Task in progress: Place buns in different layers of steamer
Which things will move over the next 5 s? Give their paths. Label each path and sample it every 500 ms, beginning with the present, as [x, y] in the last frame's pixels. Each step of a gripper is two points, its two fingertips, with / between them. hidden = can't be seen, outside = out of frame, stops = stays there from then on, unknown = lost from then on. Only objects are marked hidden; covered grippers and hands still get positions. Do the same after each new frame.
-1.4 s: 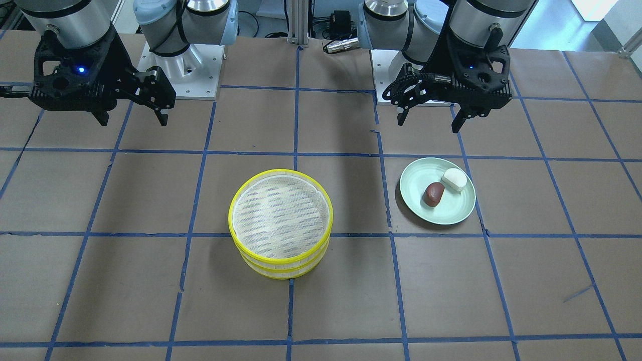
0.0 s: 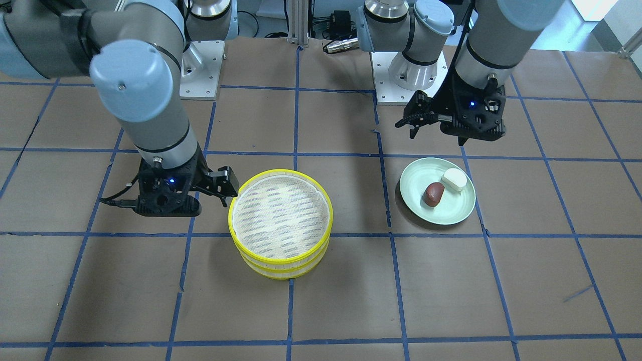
yellow-rimmed steamer layer: [281, 219] [282, 220] [282, 221] [275, 223] [220, 223] [165, 223] [152, 222] [145, 221] [161, 221] [189, 223] [225, 223]
white bun: [454, 179] hidden hidden hidden hidden hidden hidden hidden hidden hidden [305, 233]
robot's left gripper: [461, 143]/[417, 137] [480, 162]/[444, 160] [485, 180]/[450, 180] [479, 181]/[447, 181] [468, 180]/[455, 181] [468, 192]/[466, 192] [419, 204]/[417, 204] [326, 237]/[324, 237] [309, 228]/[287, 233] [393, 233]/[352, 235] [453, 191]/[419, 190]
robot's right gripper: [228, 205]/[183, 205] [244, 219]/[207, 218] [242, 221]/[228, 221] [232, 222]/[229, 221] [189, 212]/[185, 212] [115, 223]/[111, 223] [96, 223]/[92, 223] [97, 222]/[93, 222] [99, 221]/[95, 221] [105, 221]/[100, 221] [188, 214]/[184, 213]

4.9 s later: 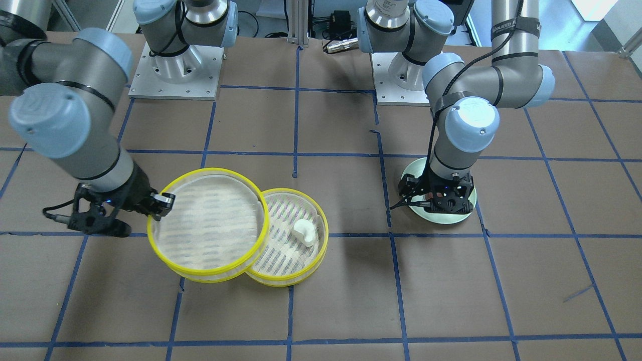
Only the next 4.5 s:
yellow-rimmed steamer layer: [209, 224] [267, 220] [277, 221] stops
brown bun: hidden [433, 194] [437, 202] [437, 212] [407, 225] [377, 238] [349, 246] [326, 244] [303, 243] [290, 242]
robot's left gripper: [446, 201]/[410, 200] [455, 184]/[423, 183] [447, 189]/[429, 188] [444, 209]/[439, 209] [424, 209]/[420, 209] [386, 221]/[382, 222] [324, 234]/[321, 235] [314, 220]/[294, 228] [337, 216]/[299, 226] [427, 187]/[385, 188]
robot's right gripper: [162, 217]/[158, 217] [225, 209]/[221, 208] [234, 214]/[230, 213] [234, 215]/[230, 215] [233, 216]/[230, 215] [233, 215]/[230, 215] [236, 219]/[211, 214] [168, 201]/[126, 189] [144, 133]/[91, 128] [160, 115]/[105, 117]

